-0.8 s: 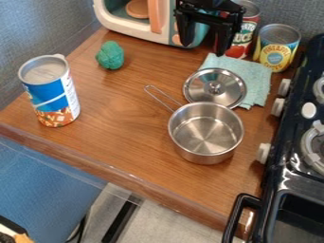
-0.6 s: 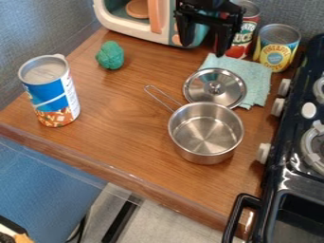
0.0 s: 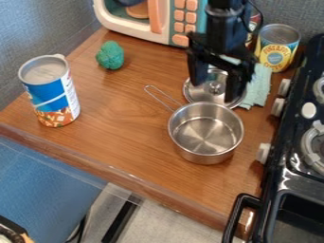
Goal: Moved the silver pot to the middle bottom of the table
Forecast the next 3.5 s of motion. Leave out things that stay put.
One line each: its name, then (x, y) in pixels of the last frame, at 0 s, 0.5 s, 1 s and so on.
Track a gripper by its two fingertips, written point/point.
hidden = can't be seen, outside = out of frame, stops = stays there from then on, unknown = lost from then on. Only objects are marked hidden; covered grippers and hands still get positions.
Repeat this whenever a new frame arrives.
silver pot: (205, 132) (205, 132) (205, 132) (207, 131) (207, 132) (173, 122) (147, 121) (133, 132)
black robot gripper: (197, 84)/(230, 101) (216, 123)/(245, 148) (221, 139)/(240, 158) (225, 149)/(234, 158) (225, 151)/(231, 159) (186, 129)/(192, 136) (158, 123)/(164, 129) (145, 141)/(151, 147)

